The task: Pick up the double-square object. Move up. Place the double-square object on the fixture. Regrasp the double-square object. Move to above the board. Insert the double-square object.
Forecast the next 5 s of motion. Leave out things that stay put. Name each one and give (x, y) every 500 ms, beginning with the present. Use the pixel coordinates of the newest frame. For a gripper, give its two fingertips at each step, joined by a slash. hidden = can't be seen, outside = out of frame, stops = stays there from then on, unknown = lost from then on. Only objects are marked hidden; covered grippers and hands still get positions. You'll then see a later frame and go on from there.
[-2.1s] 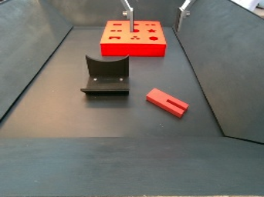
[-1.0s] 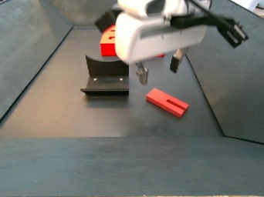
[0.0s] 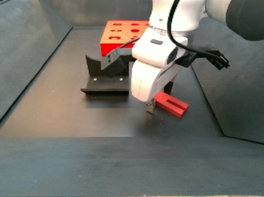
red slotted double-square block: (167, 103) (167, 103) (165, 100) (163, 95) (167, 76) (172, 57) (168, 40) (151, 27) (132, 19) (115, 19) (103, 24)
gripper: (152, 109)/(166, 92) (155, 104)/(162, 97) (153, 101)/(160, 94) (151, 97)/(158, 90) (154, 83)/(162, 76) (157, 62)/(165, 56) (161, 38)/(169, 33) (137, 23)/(149, 21) (120, 17)/(135, 17) (109, 15)/(123, 16) (96, 19)/(112, 21)

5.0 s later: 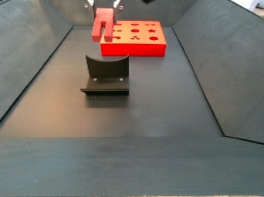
red slotted double-square block: (103, 24) (105, 23) (106, 25) (107, 55) (107, 68) (106, 71) stops
gripper: (96, 19)/(112, 21) (98, 18)/(114, 19) (98, 21)/(114, 21) (100, 47)/(114, 47) (100, 66)/(113, 66) (92, 66)/(121, 66) (87, 47)/(119, 47) (84, 26)/(118, 26) (87, 5)/(121, 3) (86, 7)/(121, 4) (86, 9)/(121, 5)

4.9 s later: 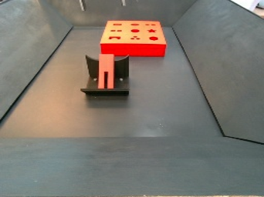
red slotted double-square block: (106, 72) (106, 72) (106, 72) (106, 72) (106, 72) (106, 72) (106, 72) (106, 72) (101, 53) (96, 33) (91, 14)
gripper: (86, 9)/(121, 5) (86, 8)/(122, 5) (87, 7)/(123, 5) (86, 5)/(123, 3) (90, 22)/(125, 19) (93, 46)/(125, 43) (95, 62)/(125, 60) (94, 67)/(123, 65) (99, 59)/(113, 58) (91, 36)/(106, 36) (84, 9)/(101, 8)

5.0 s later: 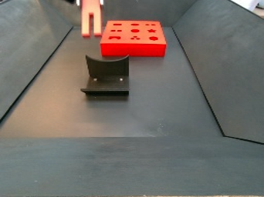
red slotted double-square block: (91, 14) hidden hidden hidden hidden hidden hidden (129, 0) (123, 2) (121, 9) (120, 16)
gripper: (84, 9)/(101, 8) outside outside outside outside outside outside outside outside (111, 4)/(121, 5) (107, 10)/(117, 11)

